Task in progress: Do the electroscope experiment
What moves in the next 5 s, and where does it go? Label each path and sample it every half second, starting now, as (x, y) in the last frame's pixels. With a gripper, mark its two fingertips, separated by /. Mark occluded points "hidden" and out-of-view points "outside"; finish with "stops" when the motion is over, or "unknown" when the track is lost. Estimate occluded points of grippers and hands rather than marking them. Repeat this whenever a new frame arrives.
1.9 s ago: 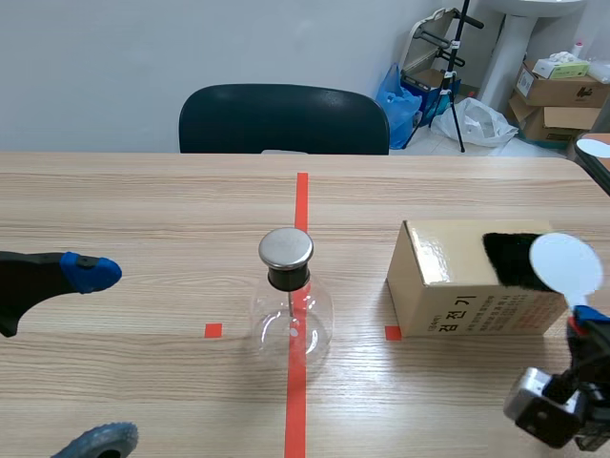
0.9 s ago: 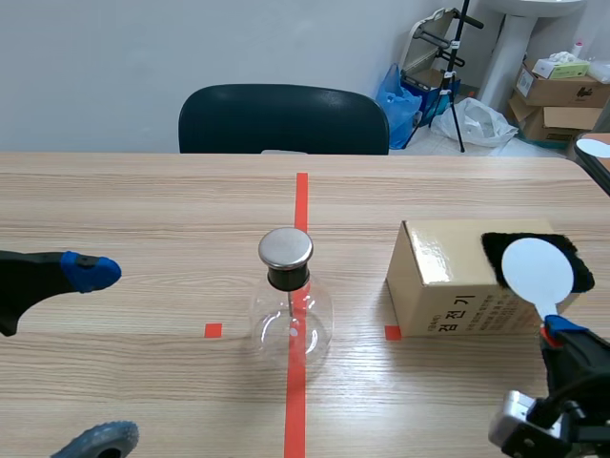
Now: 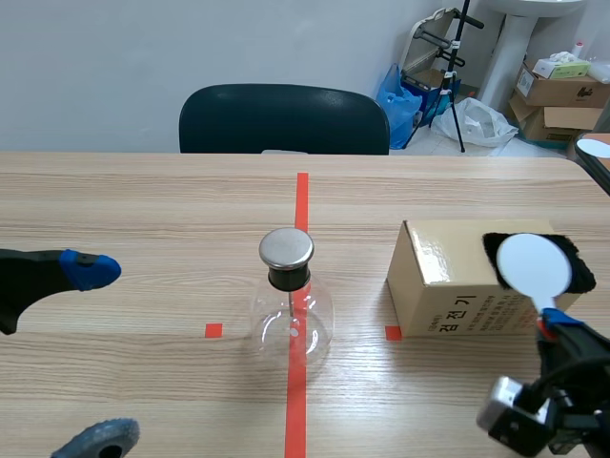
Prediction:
white round plastic paddle: (535, 269) (525, 270) (564, 272) (557, 274) (559, 266) (539, 244) (510, 222) (452, 205) (417, 203) (393, 205) (377, 218)
robot's left gripper: (114, 276)/(125, 413) (114, 275)/(126, 412) (114, 275)/(126, 412) (113, 274)/(126, 411) (113, 274)/(126, 411) (115, 276)/(133, 409) (144, 284)/(158, 343) (186, 332)/(186, 332) (225, 342)/(225, 342) stops
robot's right gripper: (554, 325)/(555, 324) (544, 324)/(545, 323) (565, 324)/(566, 323) (577, 330)/(578, 329) (549, 328)/(549, 327) (550, 326)/(551, 325) (532, 262)/(533, 261) (464, 255)/(464, 254) (425, 246)/(426, 245) (397, 251)/(397, 250) (394, 264)/(394, 263)

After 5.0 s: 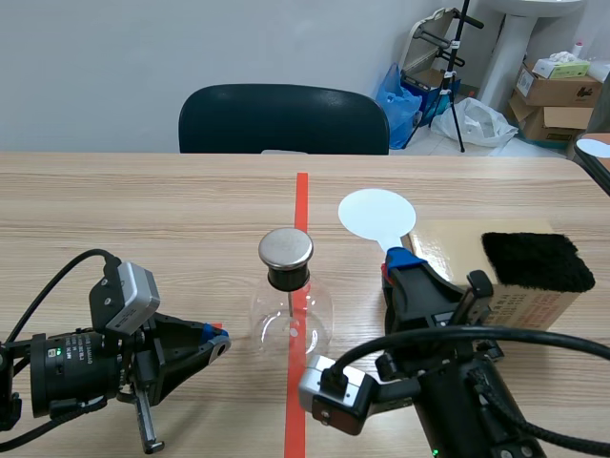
white round plastic paddle: (377, 218) (377, 221) (377, 221) (377, 221) (377, 221) (377, 221) (377, 221) (364, 224) (291, 248) stops
robot's right gripper: (394, 264)/(394, 263) (394, 269)/(395, 268) (394, 269)/(395, 268) (394, 269)/(395, 268) (394, 269)/(395, 268) (394, 269)/(395, 268) (394, 269)/(395, 268) (381, 273)/(381, 271) (322, 296)/(322, 295) (317, 299)/(317, 298) (317, 299)/(317, 298)

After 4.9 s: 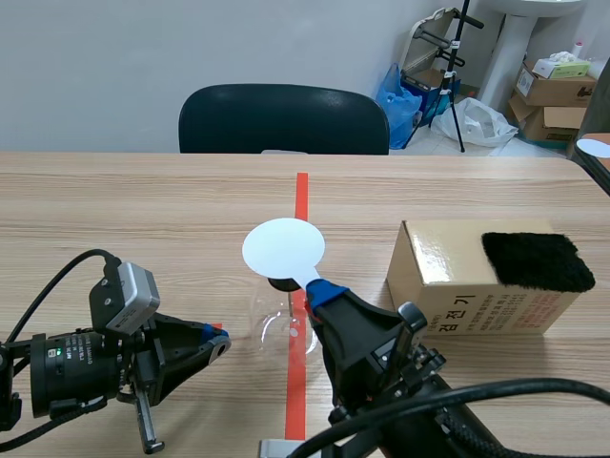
white round plastic paddle: (285, 251) (304, 242) (402, 219) (457, 218) (395, 225) (333, 232) (305, 242) (295, 246) (323, 235) (411, 218) (437, 217)
robot's right gripper: (317, 299)/(317, 298) (335, 289)/(335, 288) (417, 265)/(417, 264) (462, 263)/(462, 262) (431, 264)/(432, 263) (358, 279)/(358, 278) (325, 294)/(325, 293) (325, 294)/(325, 293) (347, 283)/(347, 282) (420, 265)/(421, 264) (445, 263)/(446, 262)

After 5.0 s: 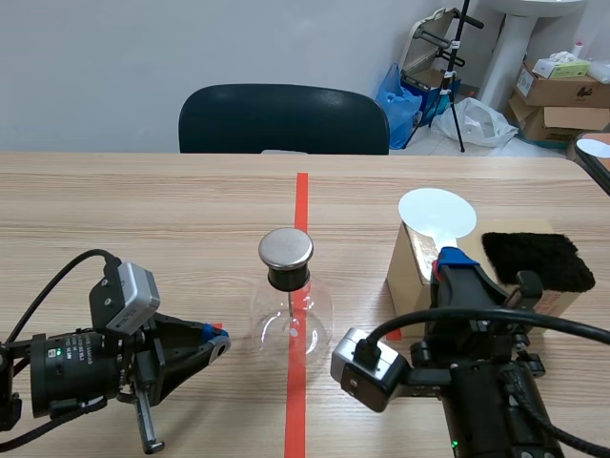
white round plastic paddle: (437, 217) (437, 217) (437, 217) (437, 217) (437, 217) (437, 217) (437, 217) (438, 217) (438, 217) (414, 217) (332, 236)
robot's right gripper: (445, 263)/(446, 262) (445, 263)/(446, 262) (445, 263)/(446, 262) (444, 263)/(445, 262) (444, 263)/(445, 262) (444, 263)/(445, 262) (444, 263)/(445, 262) (446, 263)/(447, 262) (446, 263)/(447, 262) (423, 264)/(424, 263) (349, 283)/(349, 282)

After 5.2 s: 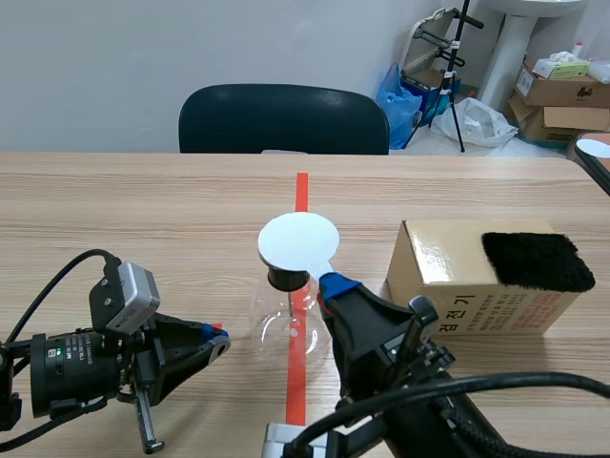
white round plastic paddle: (299, 244) (289, 249) (289, 249) (289, 249) (289, 249) (289, 249) (289, 249) (289, 249) (308, 242) (340, 230) (402, 221)
robot's right gripper: (330, 292)/(330, 291) (321, 297)/(321, 296) (321, 297)/(321, 296) (321, 297)/(321, 296) (321, 297)/(321, 296) (321, 297)/(321, 296) (321, 297)/(321, 296) (321, 297)/(321, 296) (321, 297)/(321, 296) (353, 281)/(353, 280) (432, 264)/(433, 263)

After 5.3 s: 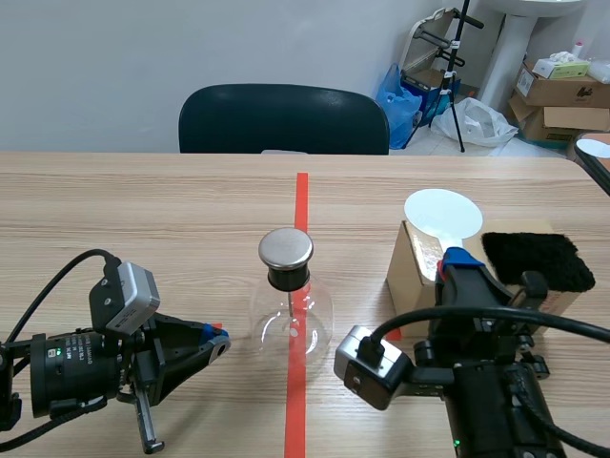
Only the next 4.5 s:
white round plastic paddle: (443, 217) (385, 228) (327, 240) (291, 248) (291, 248) (291, 248) (332, 237) (384, 224) (404, 219) (341, 232)
robot's right gripper: (451, 263)/(451, 262) (430, 264)/(431, 263) (350, 282)/(350, 281) (322, 296)/(323, 294) (322, 296)/(323, 294) (322, 296)/(323, 294) (353, 281)/(353, 280) (412, 266)/(412, 264) (417, 265)/(418, 264) (368, 276)/(368, 275)

